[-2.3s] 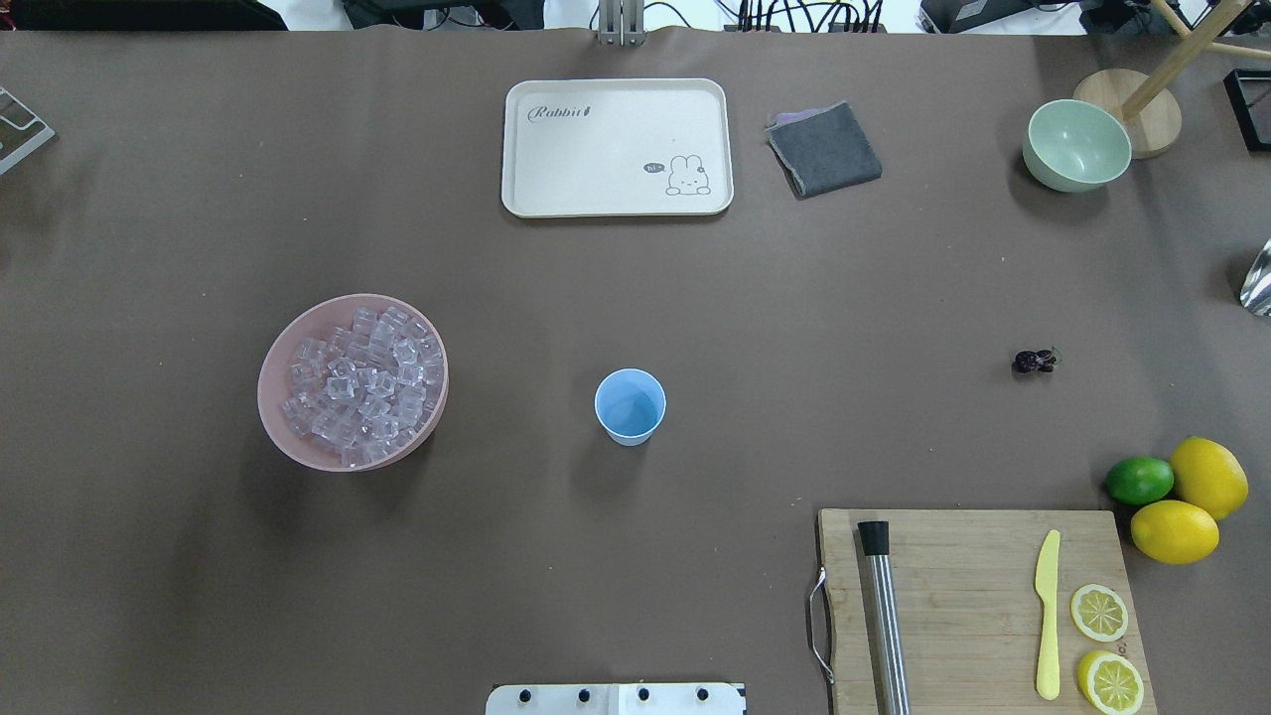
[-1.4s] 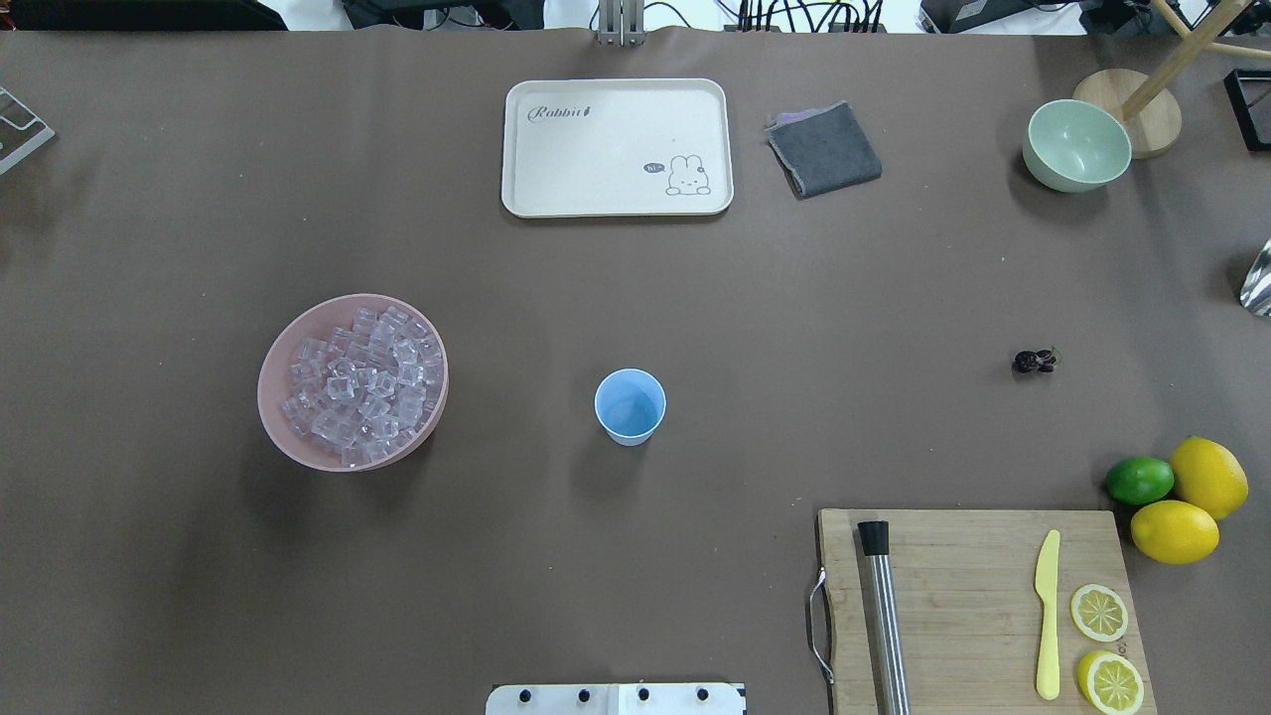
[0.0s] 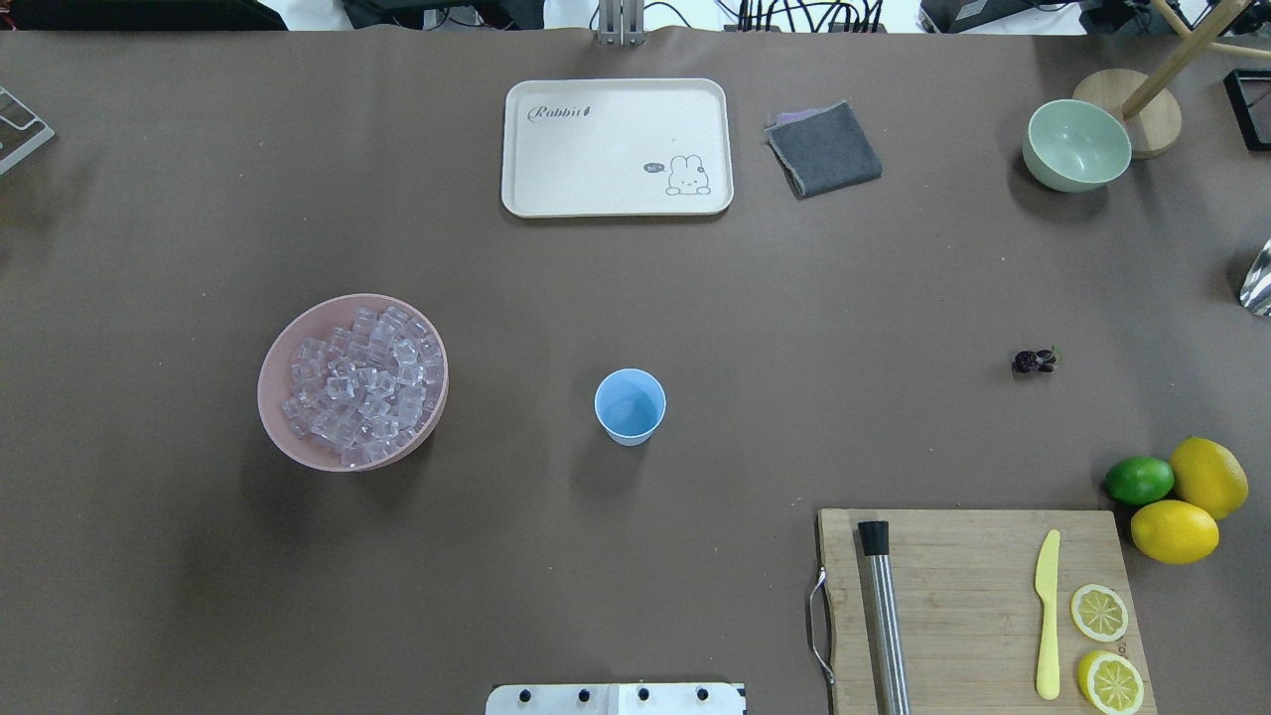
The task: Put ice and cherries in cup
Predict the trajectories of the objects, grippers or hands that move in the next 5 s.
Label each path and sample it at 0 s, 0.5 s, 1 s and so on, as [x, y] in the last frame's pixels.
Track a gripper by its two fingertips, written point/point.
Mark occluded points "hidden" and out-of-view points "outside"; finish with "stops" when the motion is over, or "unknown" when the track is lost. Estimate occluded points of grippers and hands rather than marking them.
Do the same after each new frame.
robot's left gripper: outside outside outside [56, 267]/[121, 250] [269, 348]/[332, 319] [328, 407]/[394, 382] [359, 435]/[431, 418] [351, 432]/[416, 418] [340, 435]/[400, 422] [346, 441]/[406, 428] [346, 445]/[405, 433]

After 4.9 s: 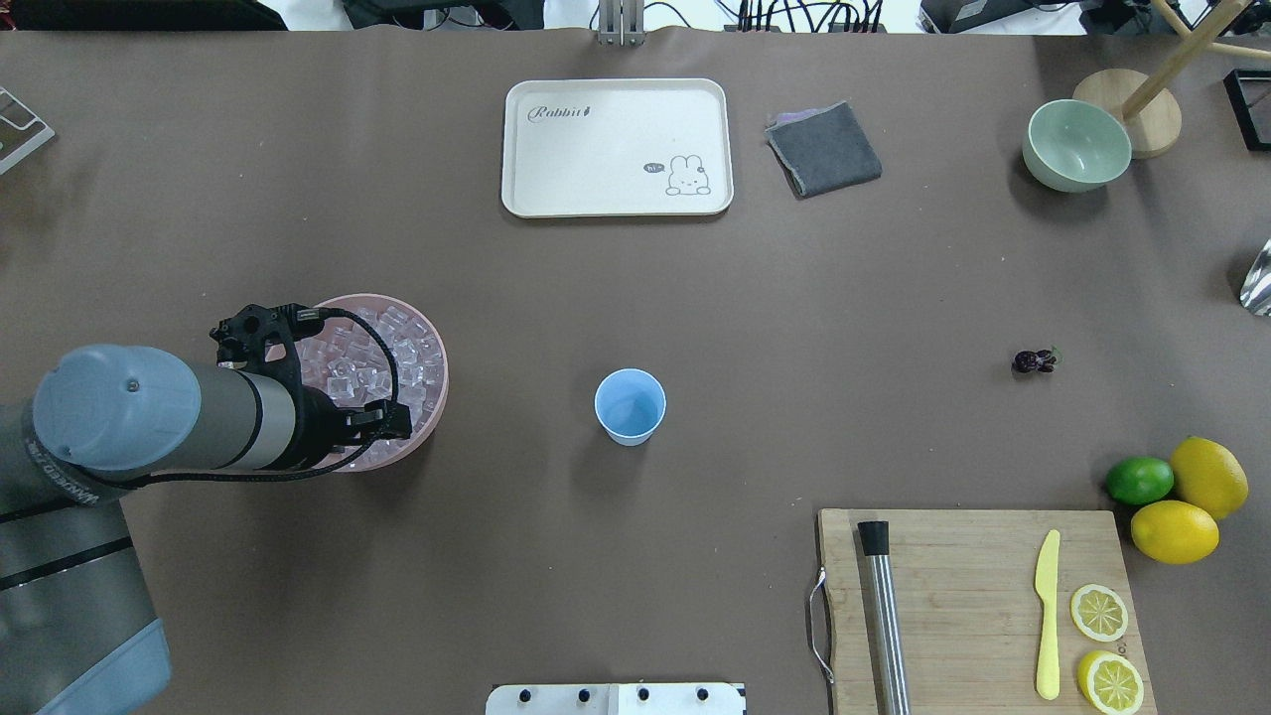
clear ice cube: hidden hidden [389, 445] [388, 444] [386, 435] [402, 407] [454, 360] [539, 337] [610, 363] [627, 391] [626, 410]
robot's left gripper: [346, 444]/[405, 432] [350, 454]/[408, 443] [358, 460]/[411, 451] [373, 458]/[401, 454] [374, 451]/[398, 446] [361, 412]/[387, 407] [418, 356]/[443, 350] [533, 333]/[557, 323] [603, 380]/[627, 370] [623, 393]/[647, 383] [596, 401]/[660, 378]

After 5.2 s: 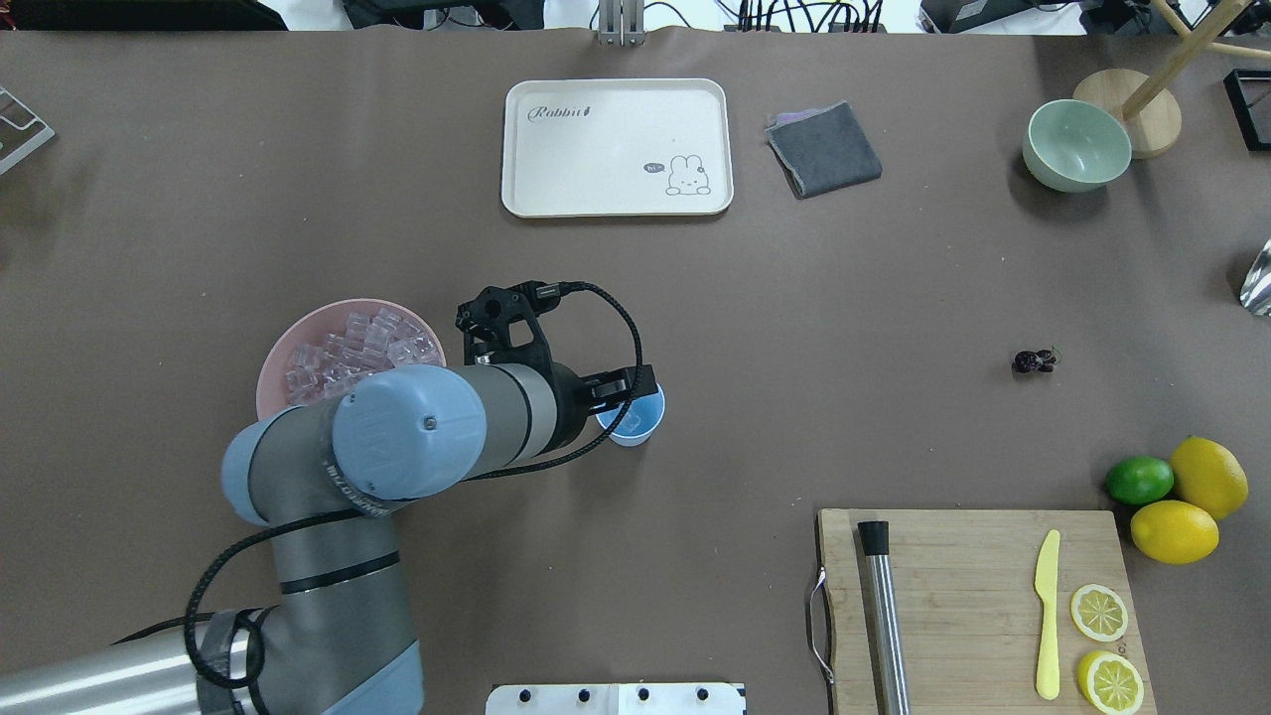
robot's left gripper: [565, 404]/[640, 384] [452, 391]/[533, 382] [328, 369]/[409, 371] [326, 387]/[404, 386] [341, 417]/[413, 413] [343, 442]/[414, 435] [348, 441]/[410, 435] [356, 444]/[410, 439] [365, 448]/[411, 444] [378, 447]/[402, 445] [383, 444]/[407, 442]

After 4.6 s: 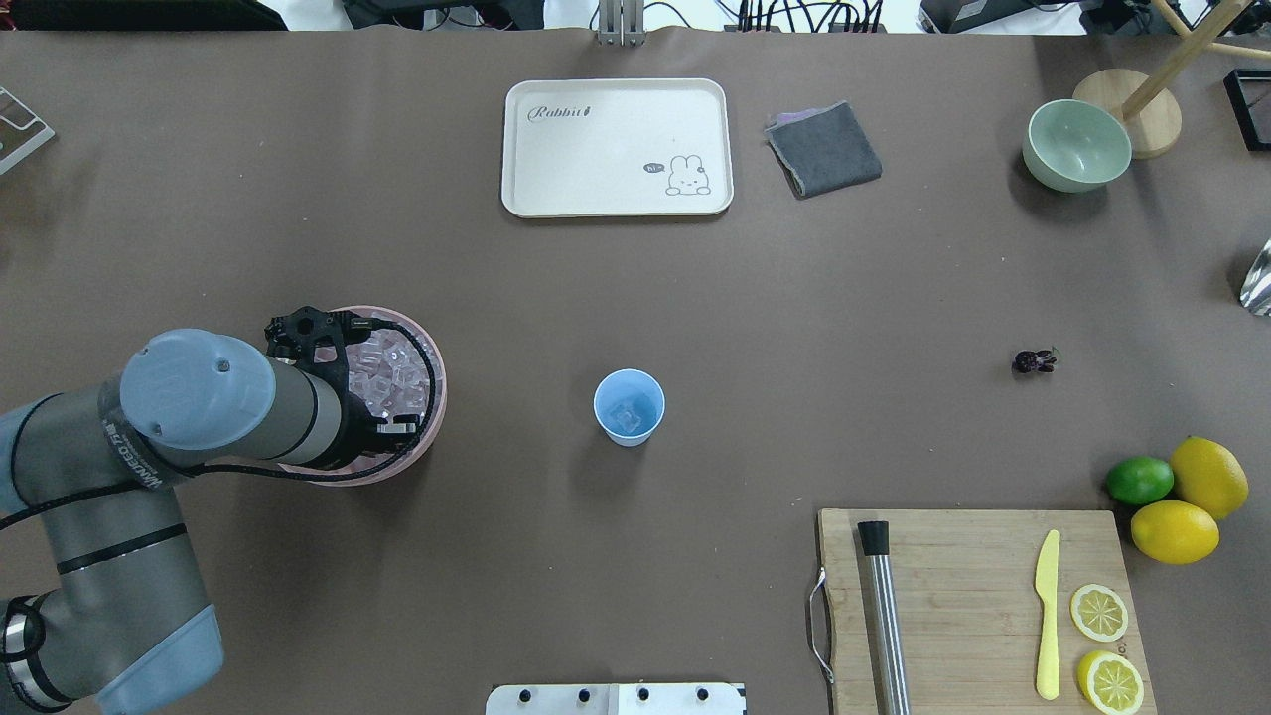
clear ice cube: [401, 445] [403, 441] [443, 398] [542, 362] [604, 370] [625, 390] [630, 403] stops
robot's left gripper: [379, 447]/[403, 445] [383, 437]/[407, 435] [423, 384]/[447, 380] [529, 350]/[553, 342] [592, 356]/[615, 347] [617, 381]/[640, 374] [588, 392]/[651, 371] [513, 388]/[591, 371] [366, 368]/[447, 371] [304, 378]/[385, 392] [325, 402]/[403, 419]

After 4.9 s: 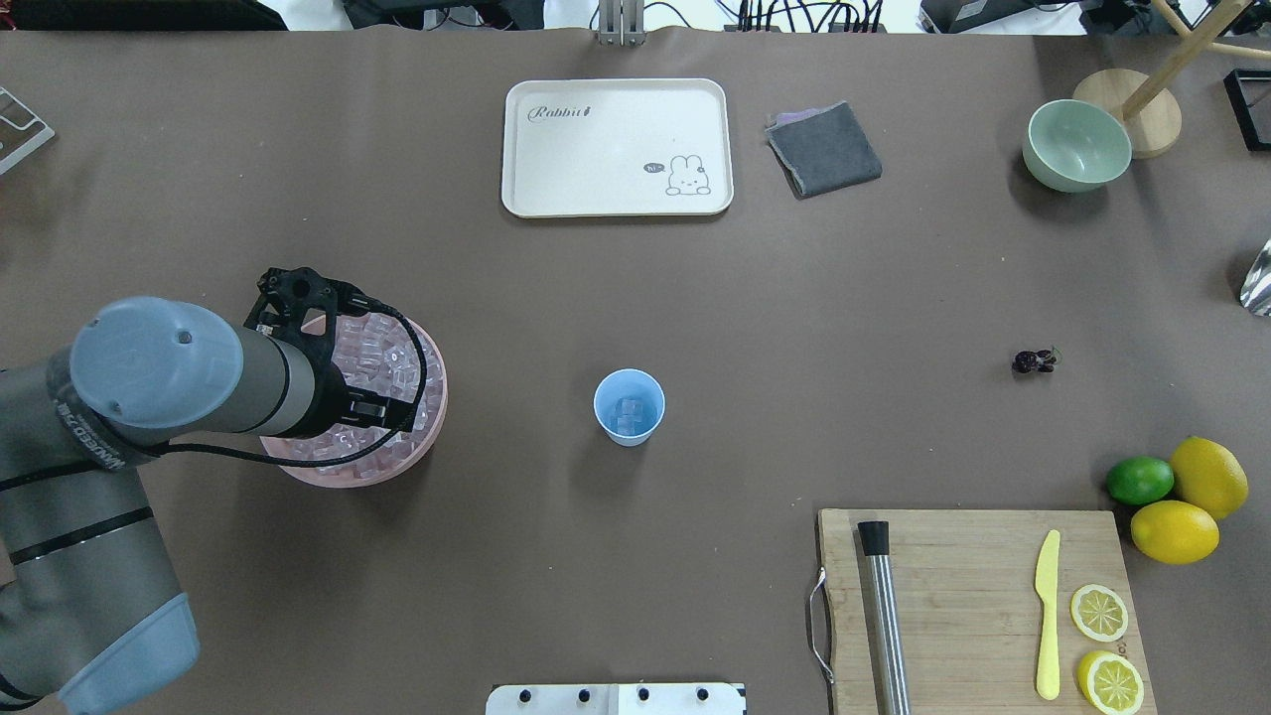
clear ice cube: hidden hidden [407, 421] [411, 427] [413, 431] [410, 428] [403, 423] [400, 419] [400, 418] [401, 415] [414, 396]
robot's left gripper: [323, 400]/[401, 417] [340, 416]/[400, 430] [345, 429]/[403, 444] [355, 436]/[404, 449] [370, 435]/[409, 445] [368, 422]/[407, 432] [361, 408]/[398, 417] [360, 408]/[395, 416] [368, 413]/[394, 419] [373, 413]/[393, 418] [371, 398]/[392, 402]

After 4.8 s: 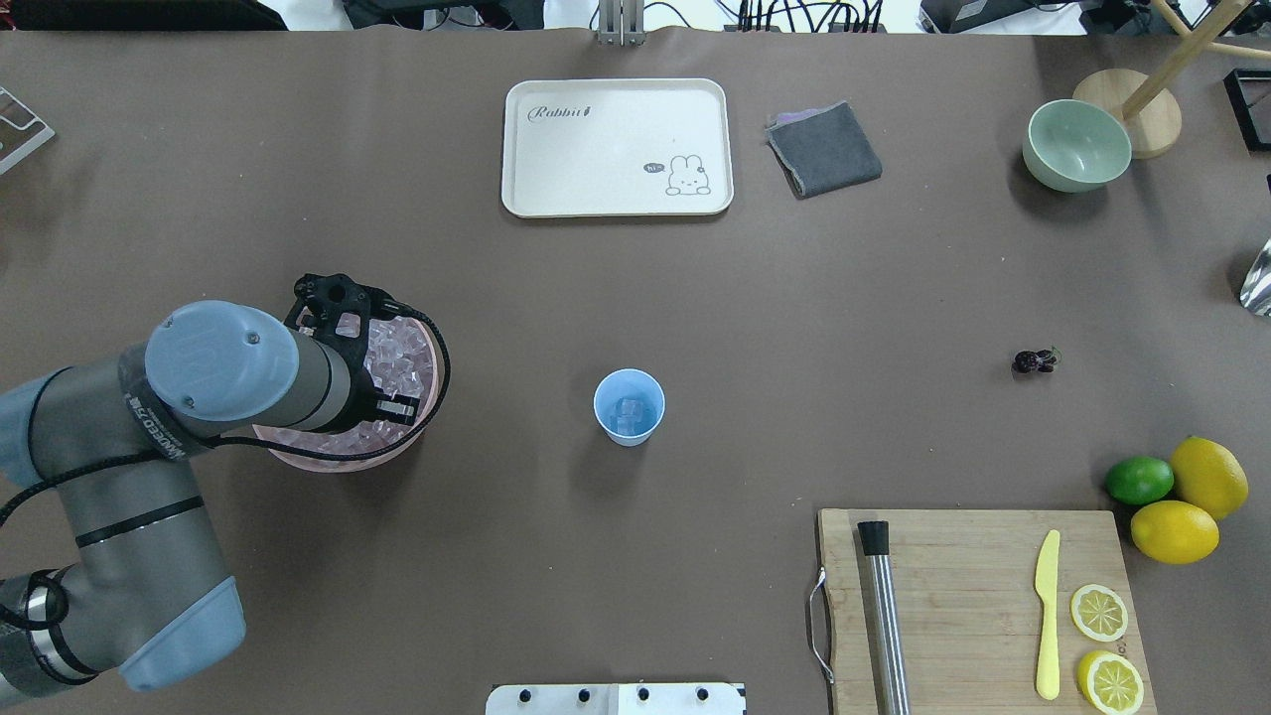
clear ice cube: [401, 411] [431, 377] [466, 347] [550, 361] [616, 384] [635, 399] [633, 406] [628, 414] stops
robot's left gripper: [372, 406]/[392, 411] [374, 380]/[395, 384] [448, 351]/[469, 351] [547, 365]/[568, 362] [601, 395]/[621, 390] [609, 405]/[629, 401] [582, 408]/[647, 394] [533, 391]/[610, 380] [324, 308]/[412, 317] outside/[74, 243] outside
robot's right gripper: outside outside outside outside outside [1269, 181]/outside [1264, 181]/outside [1175, 184]/[1251, 183] [1069, 211]/[1144, 215] [1026, 254]/[1100, 256] [1014, 299]/[1086, 295]

